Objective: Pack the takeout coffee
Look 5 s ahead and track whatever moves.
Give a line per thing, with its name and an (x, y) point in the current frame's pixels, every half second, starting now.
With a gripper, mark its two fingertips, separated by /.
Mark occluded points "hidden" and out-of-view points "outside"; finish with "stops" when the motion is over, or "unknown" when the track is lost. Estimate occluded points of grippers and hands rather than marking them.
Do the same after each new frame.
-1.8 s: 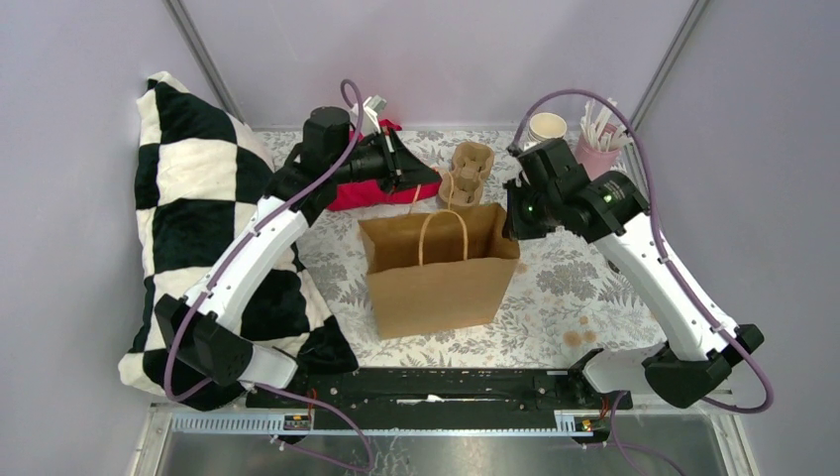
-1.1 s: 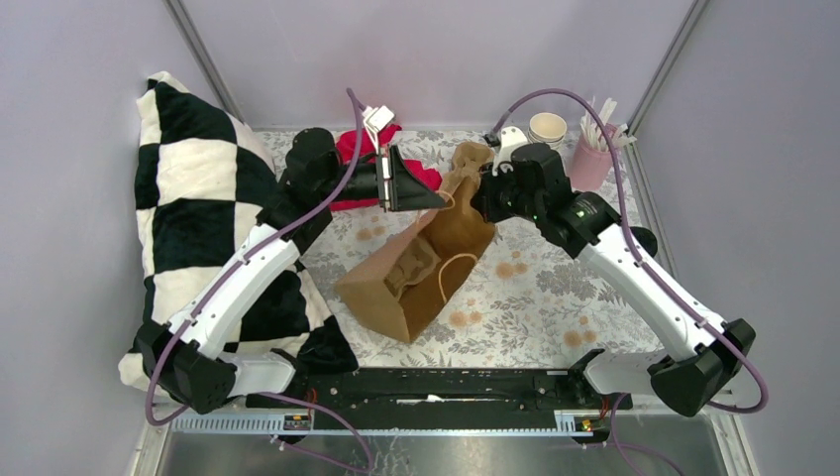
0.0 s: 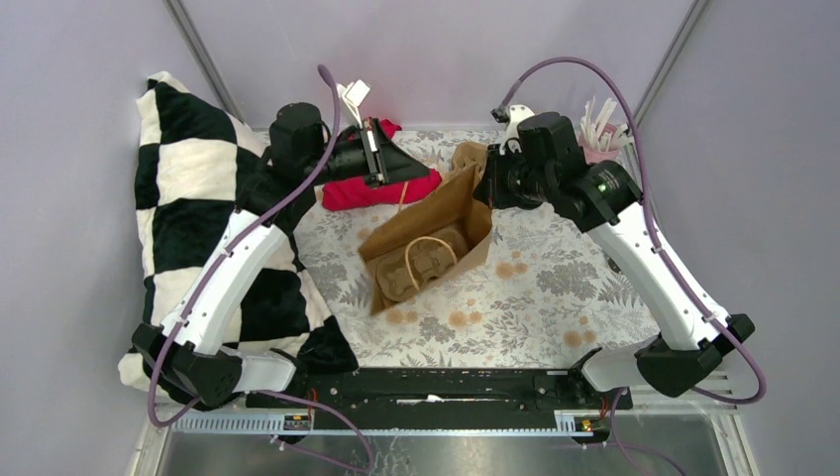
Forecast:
robot's left gripper: (430, 170)/(430, 170) (420, 164)/(423, 161) (361, 166)/(391, 153) (349, 228)/(381, 219) (359, 238)/(377, 235) (366, 237)/(370, 237) (372, 231)/(372, 231) (378, 226)/(378, 226) stops
robot's right gripper: (475, 194)/(475, 194) (479, 209)/(479, 209) (487, 209)/(487, 209) (488, 203)/(488, 203) (488, 202)/(488, 202) (490, 200)/(490, 200) (481, 191)/(514, 189) (549, 163)/(601, 161) (597, 184)/(640, 197) (627, 217)/(664, 238) (631, 221)/(663, 246)

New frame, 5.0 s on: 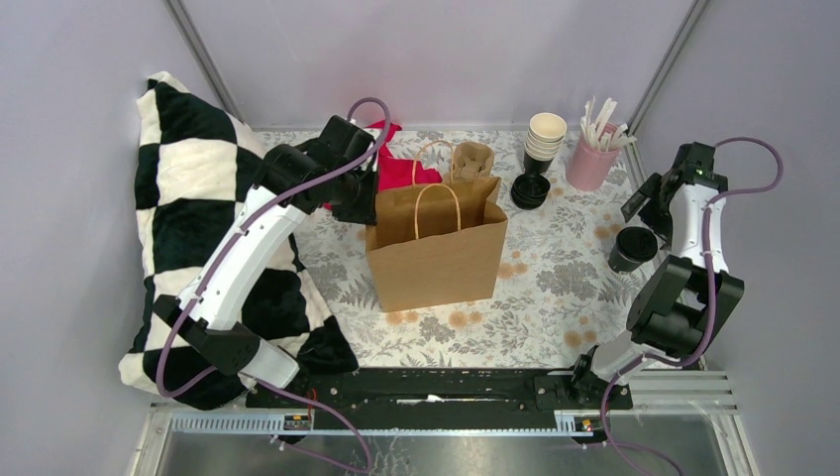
black lidded coffee cup: (631, 249) (631, 249) (631, 249) (630, 251) (630, 251) (627, 250) (627, 250) (627, 250) (625, 244) (621, 232) (558, 175)
robot's right gripper: (630, 222)/(662, 246) (625, 230)/(658, 253) (625, 232)/(657, 254) (625, 230)/(657, 251) (625, 229)/(657, 250) (619, 231)/(652, 251) (617, 232)/(651, 251) (619, 232)/(650, 249) (622, 229)/(652, 246) (618, 215)/(648, 234) (564, 162)/(592, 173)

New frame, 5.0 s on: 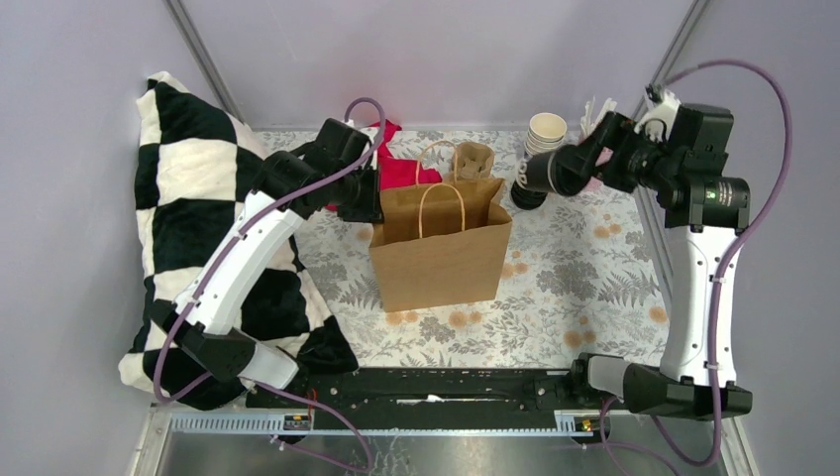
brown paper bag: (440, 245) (442, 246) (441, 250) (442, 247) (442, 246) (441, 251) (429, 262) (425, 272) (430, 271) (430, 264) (430, 260)
black lidded coffee cup: (553, 171) (478, 162) (456, 175) (440, 194) (433, 218) (424, 234) hidden hidden hidden hidden hidden
robot's left gripper: (383, 220)/(383, 220) (379, 218)/(379, 218) (375, 224)/(376, 224) (375, 221)/(376, 221) (378, 217)/(378, 217) (378, 222)/(378, 222) (374, 238)/(374, 238) (371, 245)/(371, 245) (372, 248)/(372, 248) (372, 257)/(372, 257) (371, 262)/(371, 262)
robot's right gripper: (561, 159)/(588, 169) (491, 157)/(513, 155) (476, 154)/(496, 156) (449, 181)/(474, 176) (436, 208)/(463, 195) (420, 249)/(444, 221) (418, 289)/(433, 254) (423, 294)/(435, 260) (424, 296)/(438, 264) (434, 298)/(448, 266) (416, 279)/(430, 249)

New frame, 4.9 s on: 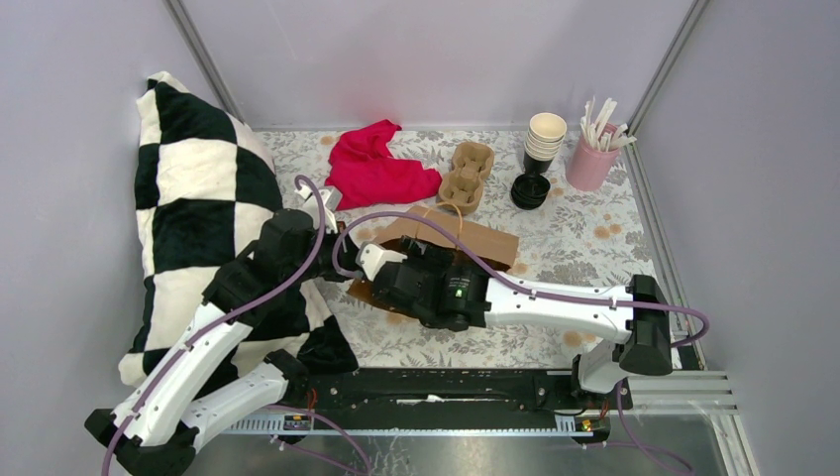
brown paper bag: (430, 260) (430, 259) (425, 260) (423, 259) (418, 260) (410, 261) (401, 257) (398, 258) (399, 256) (393, 255) (389, 254)
robot's left gripper: (371, 261)/(371, 261) (367, 265)/(367, 265) (356, 260)/(356, 260) (354, 263)/(354, 263) (350, 258)/(350, 258) (340, 271)/(340, 271) (337, 274)/(337, 274) (336, 273)/(336, 273) (333, 263)/(333, 263) (328, 273)/(328, 273) (328, 276)/(328, 276)
robot's right gripper: (416, 280)/(431, 249) (424, 284)/(437, 254) (425, 284)/(435, 253) (437, 287)/(443, 256) (427, 271)/(434, 240) (435, 286)/(439, 255) (416, 274)/(422, 242) (390, 280)/(401, 246) (404, 285)/(416, 252) (408, 272)/(415, 238) (399, 272)/(403, 240)

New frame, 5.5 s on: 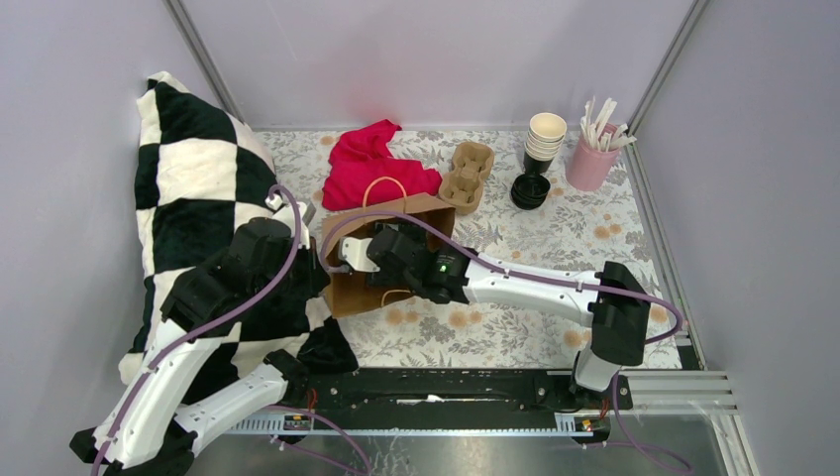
brown paper bag: (386, 254) (391, 254) (403, 274) (395, 270) (400, 269) (390, 268) (386, 266) (386, 263) (387, 261) (392, 261) (395, 262)
cardboard cup carrier: hidden hidden hidden hidden hidden (383, 263) (383, 263) (383, 263) (383, 263) (388, 269) (390, 288)
robot's left gripper: (329, 279)/(329, 279) (339, 276)/(339, 276) (341, 298)/(341, 298) (340, 297)/(340, 297) (338, 295)/(338, 295) (339, 297)/(339, 297) (339, 297)/(339, 297) (340, 295)/(340, 295) (341, 292)/(341, 292) (346, 291)/(346, 291) (352, 289)/(352, 289)
robot's right gripper: (400, 259)/(405, 228) (405, 270)/(412, 238) (405, 284)/(412, 250) (405, 279)/(408, 246) (418, 273)/(420, 241) (415, 264)/(416, 233) (403, 263)/(404, 233) (399, 262)/(401, 232) (396, 266)/(398, 236) (400, 270)/(403, 240) (416, 284)/(420, 253)

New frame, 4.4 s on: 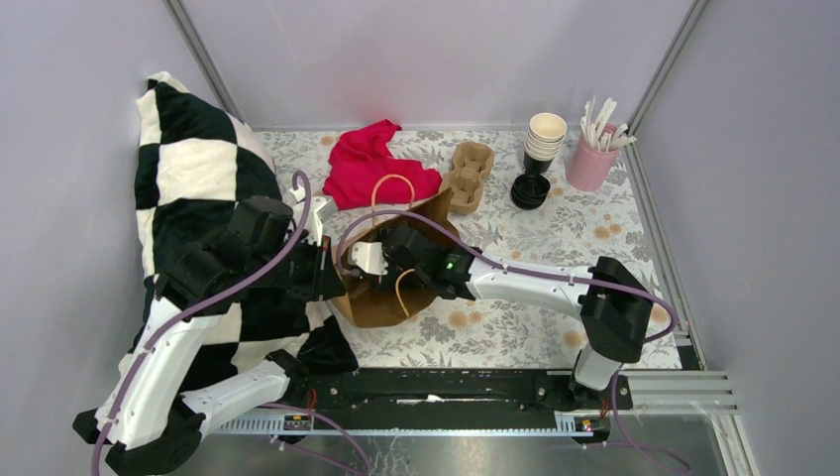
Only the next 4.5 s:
black lidded coffee cup: hidden (416, 285) (408, 281) (401, 278) (397, 277) (395, 276) (394, 274) (393, 272) (396, 270) (399, 269)
cardboard cup carrier: (387, 266) (391, 288) (385, 285) (379, 281) (379, 281) (379, 281) (379, 281) (379, 281) hidden hidden
robot's left gripper: (345, 290)/(345, 290) (352, 290)/(352, 290) (334, 268)/(345, 269) (294, 242)/(327, 241) (287, 240)/(321, 239) (285, 240)/(320, 239) (286, 240)/(320, 240) (286, 239)/(322, 239) (290, 238)/(325, 238) (301, 241)/(332, 241)
robot's right gripper: (399, 268)/(402, 238) (414, 283)/(418, 251) (411, 286)/(414, 254) (406, 285)/(408, 254) (401, 285)/(403, 254) (403, 284)/(405, 254) (402, 285)/(406, 255) (397, 288)/(404, 251) (400, 292)/(410, 255) (402, 285)/(415, 246)

